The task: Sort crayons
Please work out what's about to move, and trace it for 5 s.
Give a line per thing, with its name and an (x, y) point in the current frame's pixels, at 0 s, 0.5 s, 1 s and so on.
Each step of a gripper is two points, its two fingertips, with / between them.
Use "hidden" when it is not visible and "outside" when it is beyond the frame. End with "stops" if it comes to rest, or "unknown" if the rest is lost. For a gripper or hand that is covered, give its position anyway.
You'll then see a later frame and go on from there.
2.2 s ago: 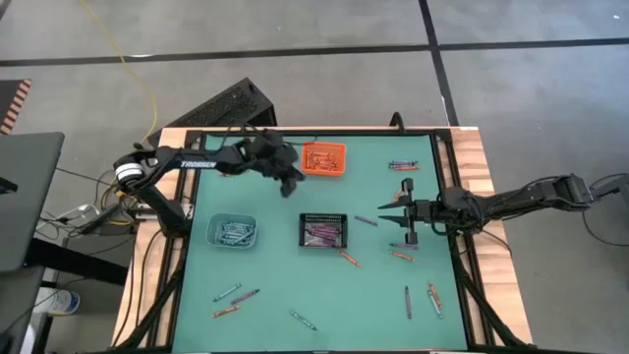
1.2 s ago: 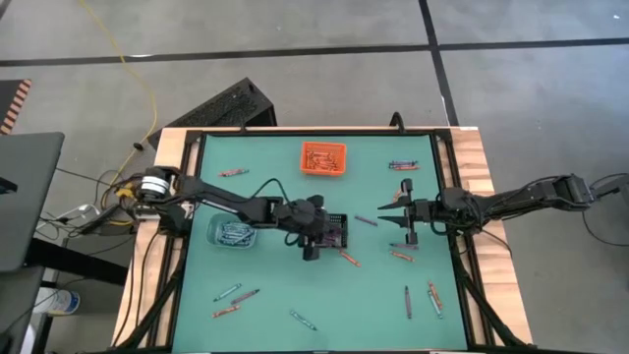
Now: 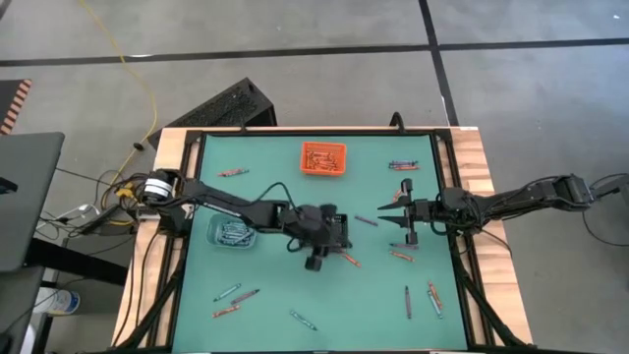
orange crayon: (350, 259) hidden hidden hidden hidden (360, 259) hidden hidden hidden (323, 225) (323, 225)
robot's left gripper: (346, 241)/(343, 251) (361, 267)/(356, 274) (362, 258)/(357, 265) (355, 258)/(352, 262) (365, 268)/(365, 269) (368, 261)/(367, 262) (340, 239)/(339, 240) (335, 228)/(335, 229) (331, 221)/(329, 228) (303, 203)/(303, 212) (284, 198)/(285, 206)
robot's right gripper: (379, 216)/(378, 208) (379, 216)/(378, 209) (378, 216)/(378, 209) (378, 216)/(378, 209) (378, 216)/(378, 209) (378, 216)/(378, 209) (379, 216)/(378, 209) (379, 216)/(378, 209) (378, 217)/(378, 209) (376, 214)/(376, 207) (384, 195)/(387, 191)

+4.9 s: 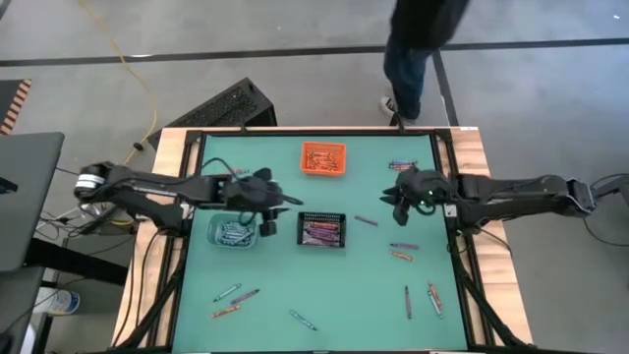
robot's left gripper: (289, 199)/(290, 208) (273, 196)/(274, 204) (257, 184)/(260, 193) (244, 182)/(247, 190) (248, 192)/(250, 199) stops
robot's right gripper: (380, 198)/(382, 193) (385, 180)/(389, 176) (389, 171)/(392, 166) (396, 174)/(401, 171) (402, 191)/(408, 189) (399, 191)/(405, 189) (396, 190)/(401, 188) (399, 197)/(405, 196) (400, 197)/(402, 196) (379, 184)/(379, 184) (331, 164)/(331, 164)

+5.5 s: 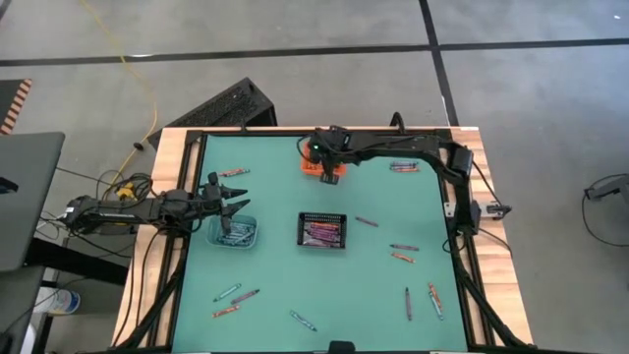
purple crayon: (404, 247) (404, 247) (404, 247) (404, 247) hidden hidden hidden hidden hidden (395, 239) (375, 240)
robot's right gripper: (325, 159)/(326, 155) (345, 169)/(346, 163) (376, 223)/(378, 217) (400, 282)/(402, 276) (410, 257)/(411, 252) (406, 248)/(406, 243) (406, 248)/(407, 243) (406, 252)/(406, 247) (406, 249)/(406, 247) (401, 240)/(401, 240) (387, 244)/(387, 244)

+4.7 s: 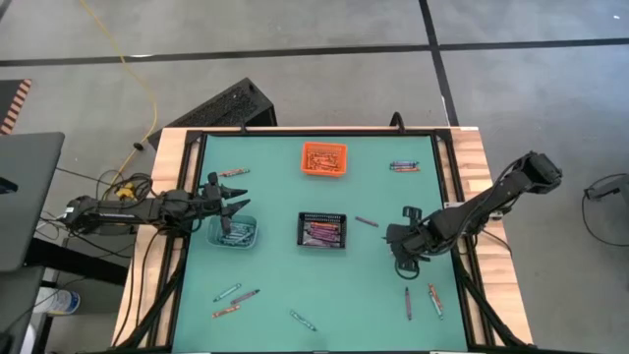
purple crayon: (395, 239) (362, 241) (318, 232) stops
robot's right gripper: (396, 241)/(396, 241) (363, 241)/(363, 241) (323, 229)/(323, 229) (315, 225)/(315, 225) (314, 239)/(314, 239) (316, 238)/(316, 237) (320, 238)/(320, 233) (321, 233)/(321, 227) (324, 228)/(325, 222) (325, 230)/(325, 225) (323, 228)/(323, 228)

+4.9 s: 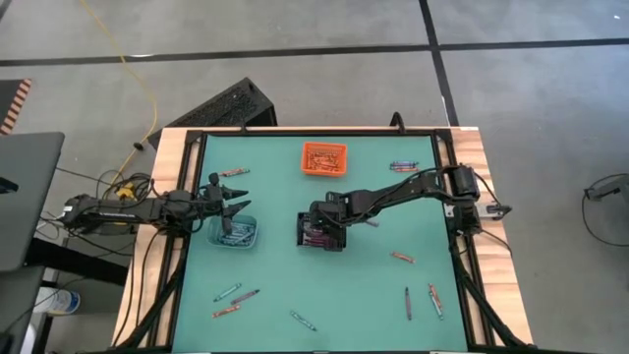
robot's right gripper: (324, 229)/(324, 227) (322, 229)/(322, 228) (316, 229)/(317, 223) (320, 225)/(321, 219) (320, 231)/(320, 225) (321, 228)/(321, 227) (315, 227)/(315, 227) (316, 220)/(316, 217) (318, 220)/(318, 215) (319, 221)/(319, 216) (323, 224)/(323, 218)

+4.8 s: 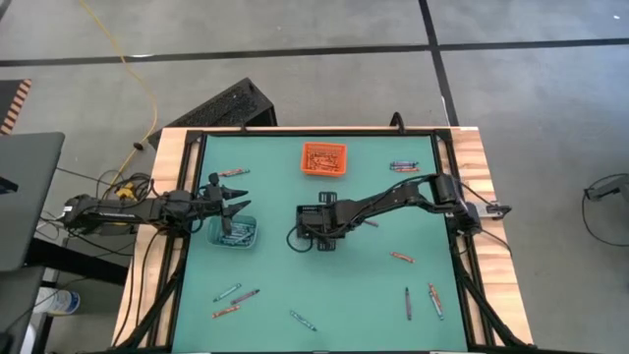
robot's right gripper: (322, 221)/(323, 215) (322, 225)/(323, 220) (319, 216)/(319, 215) (326, 226)/(326, 226) (324, 255)/(324, 254) (326, 240)/(326, 240) (328, 225)/(328, 224) (324, 233)/(324, 229) (327, 226)/(327, 219) (326, 217)/(326, 211) (330, 217)/(330, 211)

